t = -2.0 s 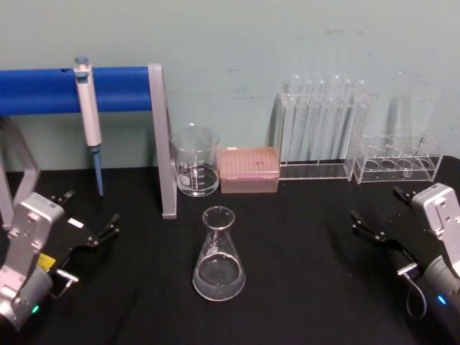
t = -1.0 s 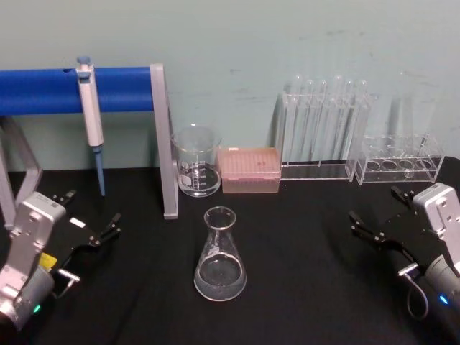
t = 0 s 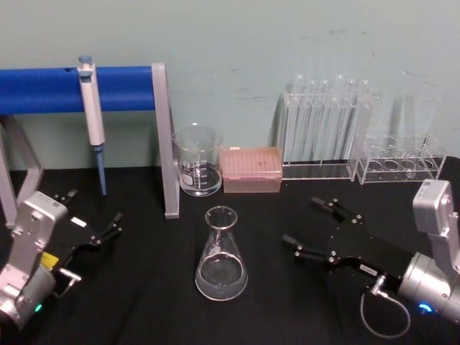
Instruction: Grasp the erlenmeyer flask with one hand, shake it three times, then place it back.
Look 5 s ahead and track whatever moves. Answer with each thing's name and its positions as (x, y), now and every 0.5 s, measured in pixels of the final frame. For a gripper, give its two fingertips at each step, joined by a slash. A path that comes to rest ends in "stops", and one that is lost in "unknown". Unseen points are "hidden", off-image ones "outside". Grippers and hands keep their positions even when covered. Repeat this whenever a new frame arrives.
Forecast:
glass erlenmeyer flask: (221, 258) (221, 258) (221, 258) (218, 258) (218, 258) (218, 258) (219, 257) (220, 256) (221, 255) (221, 242) (226, 221)
robot's right gripper: (286, 237)/(314, 201) (251, 251)/(272, 211) (224, 246)/(244, 208) (208, 241)/(227, 205) (199, 242)/(218, 207) (198, 241)/(217, 207) (199, 239)/(216, 208) (203, 231)/(212, 215) (203, 231)/(212, 215) (204, 221)/(213, 205) (212, 185)/(224, 170)

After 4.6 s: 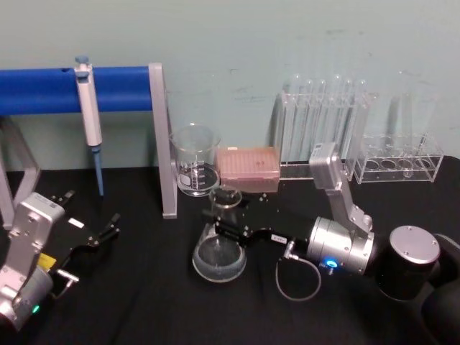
glass erlenmeyer flask: (221, 239) (227, 217) (231, 204) (233, 204) (233, 205) (226, 212) (214, 225) (216, 221) (241, 197) (270, 183) (270, 183)
robot's right gripper: (205, 215)/(214, 199) (214, 180)/(226, 166) (218, 176)/(230, 162) (220, 174)/(233, 161) (220, 175)/(233, 161) (212, 180)/(225, 165) (196, 199)/(207, 182) (197, 195)/(208, 178) (227, 166)/(242, 153) (263, 150)/(281, 140) (267, 148)/(285, 139)

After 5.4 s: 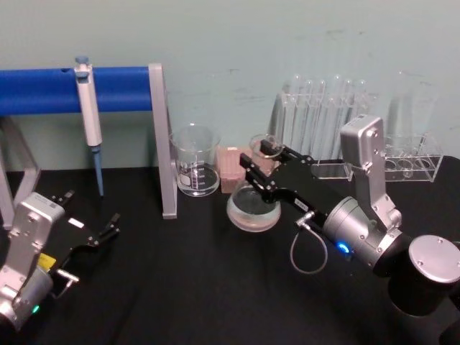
glass erlenmeyer flask: (257, 188) (231, 203) (211, 223) (225, 213) (262, 192) (286, 186) (290, 185) (264, 195) (240, 206) (232, 212) (230, 214)
robot's right gripper: (246, 156)/(263, 145) (215, 174)/(230, 159) (194, 196)/(207, 178) (207, 184)/(221, 168) (253, 159)/(271, 149) (282, 152)/(301, 144) (281, 152)/(300, 144) (250, 163)/(267, 152) (222, 178)/(238, 163) (216, 183)/(230, 167) (214, 185)/(228, 170)

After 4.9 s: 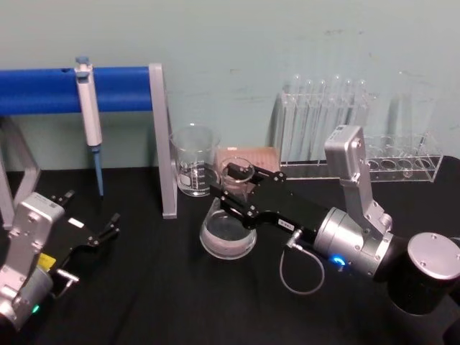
glass erlenmeyer flask: (231, 213) (228, 219) (226, 228) (224, 234) (222, 239) (221, 244) (221, 247) stops
robot's right gripper: (214, 184)/(229, 169) (211, 191)/(224, 175) (208, 202)/(220, 187) (206, 212)/(218, 196) (203, 216)/(214, 201) (202, 219)/(213, 204) (201, 222)/(213, 207) (201, 225)/(212, 210) (202, 224)/(213, 209) (202, 225)/(213, 210) (197, 232)/(217, 205)

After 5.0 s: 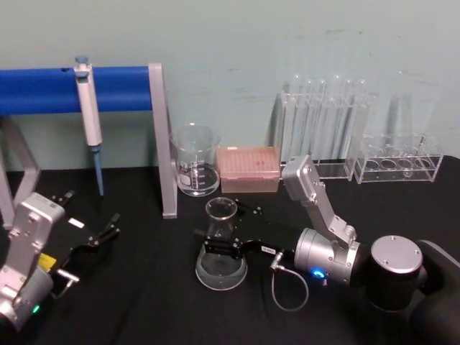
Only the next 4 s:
robot's right gripper: (197, 232)/(217, 205) (196, 235)/(220, 202) (198, 234)/(222, 201) (212, 236)/(235, 203) (245, 235)/(270, 203) (278, 199)/(312, 177) (282, 196)/(318, 178) (280, 199)/(316, 183) (280, 199)/(315, 183)

